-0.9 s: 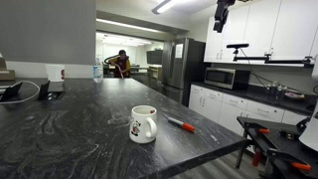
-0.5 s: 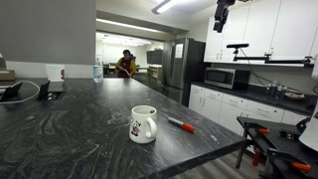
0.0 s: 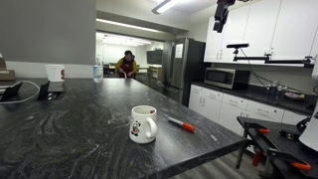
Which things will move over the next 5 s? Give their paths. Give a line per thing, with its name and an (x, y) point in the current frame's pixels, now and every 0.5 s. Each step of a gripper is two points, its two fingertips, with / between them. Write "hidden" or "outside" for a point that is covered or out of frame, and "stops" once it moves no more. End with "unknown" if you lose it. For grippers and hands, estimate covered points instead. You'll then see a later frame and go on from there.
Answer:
gray marker with orange cap: (181, 124) (181, 124) (181, 124) (181, 124) (181, 124) (181, 124) (181, 124) (181, 124) (179, 124) (172, 116) (158, 97)
gripper: (218, 32)/(215, 30) (211, 46)/(203, 43) (208, 71)/(198, 71) (203, 89)/(193, 92) (201, 101)/(192, 107) (194, 109)/(184, 115) (187, 112)/(176, 118) (178, 118)/(169, 122) (171, 119)/(169, 121) (164, 111)/(162, 112) (151, 88)/(149, 88)

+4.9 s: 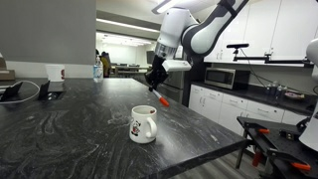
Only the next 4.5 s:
gray marker with orange cap: (160, 97) (148, 90) (142, 90) (144, 94) (150, 102) (144, 116) stops
gripper: (153, 91)/(151, 91) (141, 79)/(138, 79) (137, 76)/(133, 75) (141, 79)/(137, 79) (147, 86)/(144, 86) (151, 88)/(143, 87) (170, 96)/(154, 96) (178, 94)/(162, 94) (177, 72)/(161, 74) (170, 75)/(156, 78)

